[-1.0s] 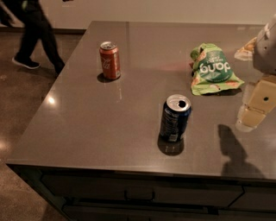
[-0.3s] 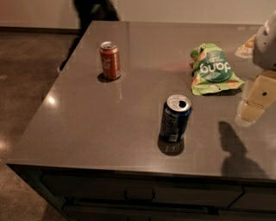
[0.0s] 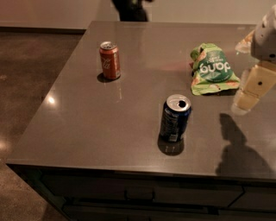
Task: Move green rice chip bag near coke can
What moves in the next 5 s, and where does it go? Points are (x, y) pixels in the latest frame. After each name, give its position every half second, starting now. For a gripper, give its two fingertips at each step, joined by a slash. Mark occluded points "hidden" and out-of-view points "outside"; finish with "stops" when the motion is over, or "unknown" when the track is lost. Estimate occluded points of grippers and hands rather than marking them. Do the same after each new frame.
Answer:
robot gripper: (238, 111)/(237, 48) (235, 94)/(241, 41) (233, 80)/(249, 36) (228, 74)/(245, 46) (221, 70)/(237, 49) (216, 69)/(231, 51) (213, 68)/(227, 51) (210, 68)/(223, 53) (204, 70)/(216, 56) (203, 72)/(213, 60) (205, 72)/(210, 65)

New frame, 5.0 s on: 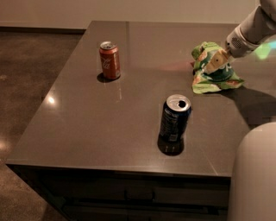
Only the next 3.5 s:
green rice chip bag: (214, 69) (204, 68) (194, 67) (177, 65) (160, 65) (153, 67) (149, 68) (151, 70)
robot gripper: (205, 72)/(210, 65) (197, 70)/(201, 64) (188, 68)/(192, 63) (173, 65)/(178, 61) (158, 65)/(163, 60) (151, 66)/(155, 62) (147, 67)/(151, 63) (143, 69)/(153, 59)

